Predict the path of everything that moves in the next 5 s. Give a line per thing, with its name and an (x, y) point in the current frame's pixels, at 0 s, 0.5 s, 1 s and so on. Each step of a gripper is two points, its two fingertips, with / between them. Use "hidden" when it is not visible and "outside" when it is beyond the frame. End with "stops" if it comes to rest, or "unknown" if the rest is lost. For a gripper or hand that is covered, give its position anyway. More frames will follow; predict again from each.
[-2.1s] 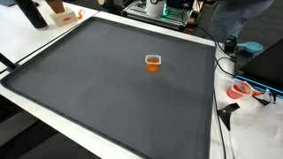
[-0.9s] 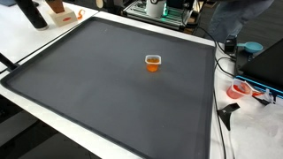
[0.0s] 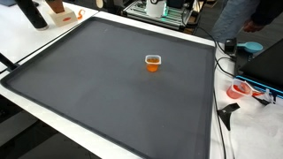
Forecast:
cream plastic spoon: hidden hidden hidden hidden hidden (148, 21) (146, 34) (139, 42) stops
gripper: outside outside outside outside outside (140, 4)/(143, 3) (139, 21)/(142, 19) (131, 31)/(133, 30) (129, 34)/(131, 32) stops

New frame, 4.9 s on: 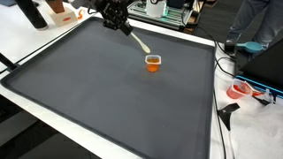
cream plastic spoon: (140, 42) (143, 44) (144, 44) (145, 44) (144, 42) (143, 41) (148, 32) (143, 36) (139, 41) (136, 47) (135, 51)
gripper: (130, 34)/(132, 32) (133, 35)/(135, 33) (138, 34)/(141, 33) (140, 31)/(144, 31) (142, 28)/(145, 28) (143, 27)/(146, 28) (154, 18)/(157, 20) (152, 23)/(154, 26) (150, 33)/(151, 36) (148, 41)/(149, 44) (145, 44)/(147, 47)

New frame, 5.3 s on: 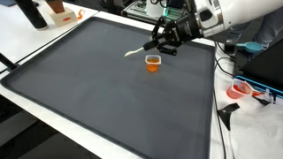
cream plastic spoon: (134, 52) (132, 52) (131, 52) (136, 48) (141, 41) (148, 38) (153, 35) (156, 33) (157, 32) (156, 33) (156, 37)
gripper: (145, 45)/(147, 48) (143, 49)/(145, 52) (140, 43)/(142, 46) (144, 36)/(146, 39) (147, 28)/(149, 30) (152, 22)/(156, 24) (156, 19)/(159, 20) (158, 17)/(161, 18) (159, 15)/(162, 16) (159, 15)/(162, 16) (159, 21)/(163, 21)

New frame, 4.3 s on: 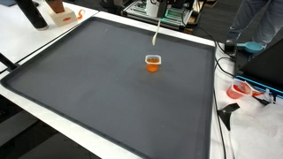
cream plastic spoon: (157, 32) (156, 36) (155, 39) (154, 43) (152, 46) (151, 49) (150, 51) (150, 53) stops
gripper: (159, 15)/(162, 16) (160, 18)/(163, 19) (156, 24)/(160, 25) (152, 29)/(155, 29) (149, 33)/(152, 33) (147, 36)/(150, 36) (146, 39)/(148, 39) (146, 41)/(148, 41) (144, 42)/(147, 42) stops

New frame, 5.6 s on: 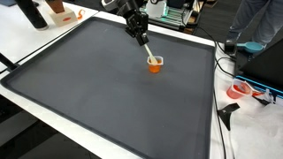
cream plastic spoon: (151, 55) (152, 56) (152, 57) (152, 57) (153, 58) (154, 58) (155, 59) (156, 59) (156, 58) (155, 56) (152, 44)
plastic cup of orange jelly: (155, 64) (156, 65) (157, 65) (158, 66) (159, 66) (160, 67) (161, 68) stops
piece of orange jelly: hidden hidden (161, 65) (161, 65) (162, 66) (163, 67) (164, 67) (164, 67) (164, 67) (164, 64) (161, 52)
gripper: (144, 45)/(146, 44) (146, 46)/(148, 45) (145, 47)/(147, 46) (145, 48)/(146, 47) (146, 49)/(147, 48) (146, 49)/(147, 48) (147, 51)/(148, 49) (148, 52)/(149, 50) (148, 51)/(148, 49) (146, 49)/(147, 47) (142, 35)/(143, 33)

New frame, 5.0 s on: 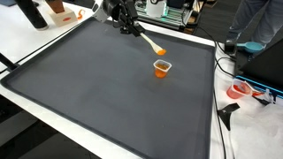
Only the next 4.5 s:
cream plastic spoon: (152, 44) (146, 21) (137, 26) (127, 33) (123, 37) (124, 33) (126, 32) (132, 28) (138, 28) (137, 37)
piece of orange jelly: (161, 52) (156, 32) (146, 47) (136, 64) (132, 70) stops
gripper: (142, 35)/(143, 33) (135, 11)/(136, 8) (125, 7)/(126, 4) (118, 17)/(120, 16) (119, 23)/(121, 23) (120, 18)/(123, 19) (122, 17)/(124, 17) (129, 12)/(132, 13) (147, 8)/(150, 10) (147, 26)/(150, 29)

